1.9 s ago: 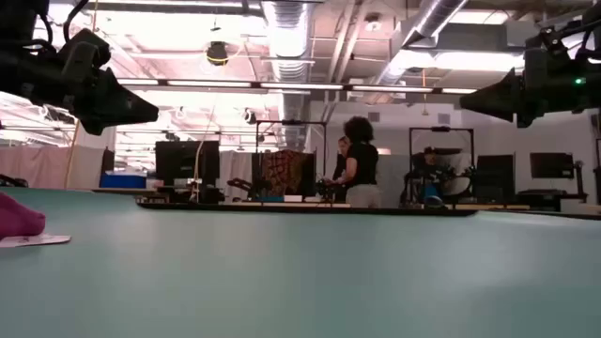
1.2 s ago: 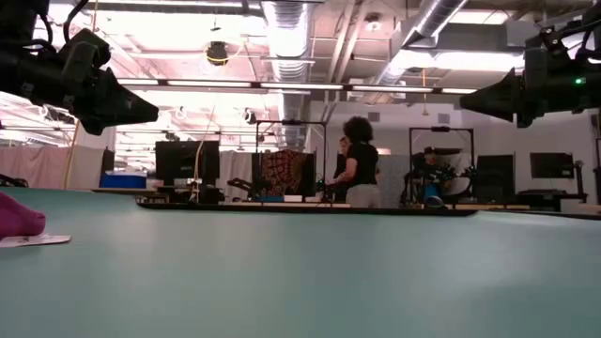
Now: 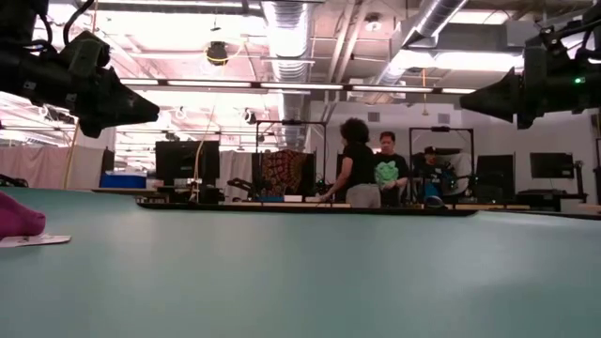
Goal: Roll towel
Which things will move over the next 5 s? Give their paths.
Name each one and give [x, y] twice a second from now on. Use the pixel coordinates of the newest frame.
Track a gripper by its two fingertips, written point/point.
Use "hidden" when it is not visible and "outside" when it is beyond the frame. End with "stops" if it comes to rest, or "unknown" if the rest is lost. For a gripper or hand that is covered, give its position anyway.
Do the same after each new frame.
magenta towel: [11, 218] [11, 218] [11, 218] [11, 218] [11, 218] [13, 217] [20, 201] [24, 145] [164, 136] [270, 180] [269, 181]
robot's left gripper: [156, 115]/[158, 109] [156, 114]/[158, 108] [166, 47]/[158, 27] outside outside outside outside outside outside [210, 59]/[200, 49] [287, 117]/[296, 122]
robot's right gripper: [456, 114]/[458, 118] [456, 111]/[456, 114] [437, 54]/[432, 66] [301, 38]/[298, 50] [65, 93]/[91, 86] outside [20, 228]/[45, 216] [63, 107]/[64, 107] [266, 16]/[266, 16] [336, 64]/[336, 64] [339, 70]/[339, 69]

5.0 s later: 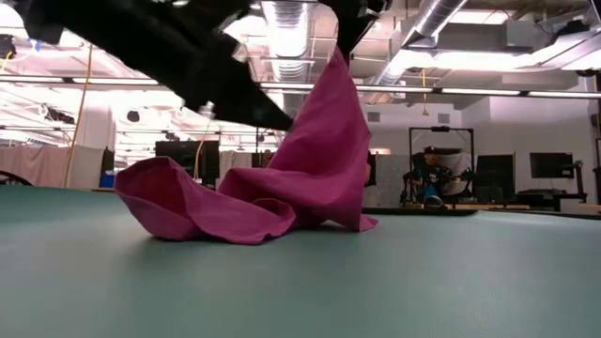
magenta towel: [269, 181] [269, 181] [269, 181] [265, 182] [266, 146] [267, 111] [263, 105] [253, 104] [240, 119] [258, 156] [252, 171]
robot's left gripper: [287, 117]/[296, 122] [368, 96]/[394, 105] [357, 147]/[381, 160] [323, 159]/[324, 159] [239, 33]/[239, 33] [230, 26]/[230, 26] outside [204, 9]/[204, 9] [109, 55]/[109, 55] [141, 87]/[141, 87] [138, 113]/[138, 113]
robot's right gripper: [339, 70]/[339, 69] [340, 70]/[340, 70] [341, 67]/[341, 67] [349, 71]/[349, 71] [369, 57]/[370, 57] [360, 29]/[360, 29] [373, 14]/[373, 14] [401, 33]/[401, 33] [448, 49]/[448, 49] [422, 85]/[422, 85] [422, 138]/[422, 138]

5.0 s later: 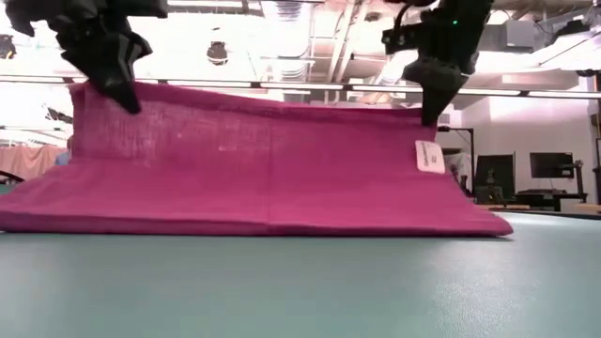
magenta towel: [252, 171] [246, 182] [246, 184] [244, 192] [246, 197] [247, 203] [270, 211] [269, 219] [262, 223] stops
robot's left gripper: [138, 113]/[138, 113] [137, 124]/[137, 124] [145, 130]/[145, 130] [140, 155]/[140, 155] [147, 173]/[147, 173] [142, 174]/[139, 176] [154, 159]/[151, 168] [148, 190]/[146, 193] [139, 199]/[136, 202] [139, 124]/[123, 122] [102, 147]/[82, 151]
robot's right gripper: [422, 138]/[422, 138] [412, 138]/[412, 138] [409, 148]/[409, 148] [404, 175]/[405, 175] [406, 184]/[406, 184] [402, 183]/[403, 182] [402, 185]/[403, 184] [398, 185]/[400, 183] [378, 171]/[388, 162] [362, 150]/[354, 146] [446, 221]/[428, 206]

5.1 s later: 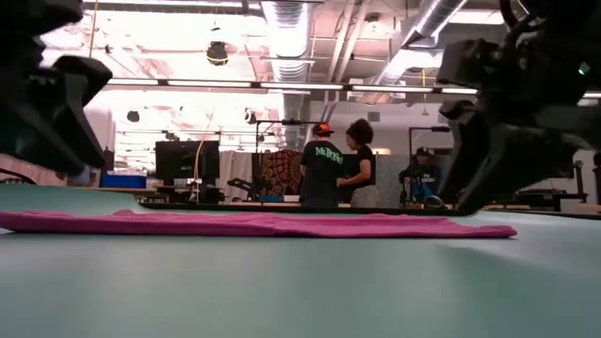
robot's left gripper: [104, 163]/[85, 169] [59, 215]/[40, 224] [49, 207]/[38, 218] [134, 148]/[133, 153] [80, 177]/[71, 182] [20, 200]/[2, 209] [25, 203]/[9, 213] [65, 194]/[55, 204] [56, 201]/[42, 211] [79, 174]/[66, 184] [171, 128]/[166, 127]
robot's right gripper: [455, 229]/[437, 213] [464, 233]/[448, 217] [407, 207]/[406, 194] [337, 172]/[341, 164] [332, 168]/[332, 164] [337, 170]/[335, 166] [332, 165]/[332, 162] [314, 150]/[317, 149] [316, 150]/[317, 150] [345, 171]/[337, 169] [299, 172]/[301, 169]

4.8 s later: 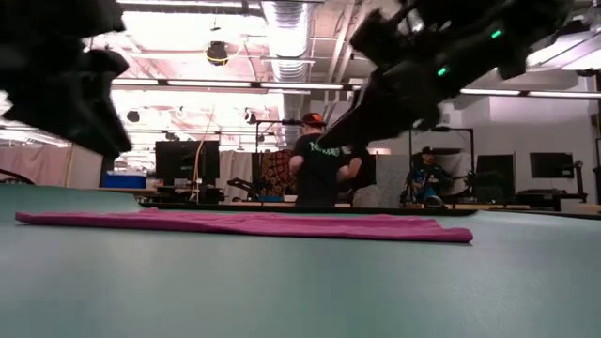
magenta towel: [254, 225] [254, 225] [255, 225] [256, 225] [257, 225] [253, 225] [255, 225] [261, 226] [267, 231] [269, 235] [270, 236]
robot's left gripper: [137, 147]/[128, 152] [186, 150]/[178, 155] [195, 212]/[185, 226] [192, 231]/[186, 239] [201, 224]/[201, 224] [193, 220]/[193, 220] [176, 218]/[176, 218] [176, 212]/[176, 212] [174, 169]/[174, 169] [138, 196]/[126, 203] [126, 192]/[105, 205]
robot's right gripper: [311, 155]/[312, 152] [303, 173]/[302, 170] [308, 176]/[307, 172] [309, 176]/[308, 172] [305, 168]/[304, 166] [285, 148]/[293, 147] [352, 223]/[359, 217] [375, 243]/[383, 238] [370, 226]/[377, 227] [341, 201]/[344, 198] [295, 172]/[292, 163]

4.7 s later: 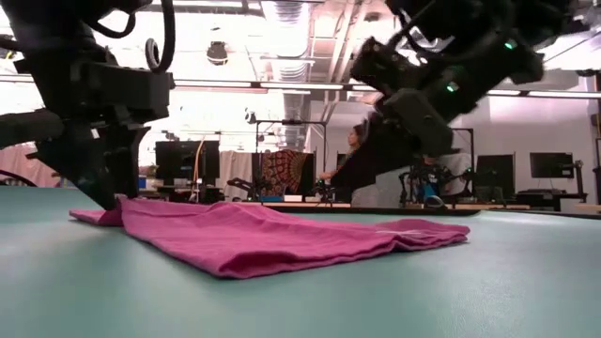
magenta towel: [270, 236] [270, 236] [270, 236] [279, 236] [289, 237] [295, 238] [295, 238] [293, 238] [284, 237] [276, 237] [235, 242]
robot's left gripper: [134, 196]/[115, 207] [152, 172]/[138, 183] [118, 171]/[118, 175] [91, 221]/[91, 221] [166, 216]/[166, 216] [195, 172]/[195, 172] [202, 150]/[200, 147] [201, 201]/[200, 202] [192, 213]/[189, 217] [182, 219]/[177, 225] [162, 231]/[156, 239]
robot's right gripper: [322, 190]/[325, 185] [293, 171]/[291, 164] [295, 173]/[292, 167] [300, 178]/[294, 170] [295, 172]/[291, 166] [297, 173]/[294, 170] [316, 192]/[305, 187] [316, 198]/[306, 192] [314, 243]/[306, 234] [312, 241]/[306, 234] [305, 244]/[300, 231]

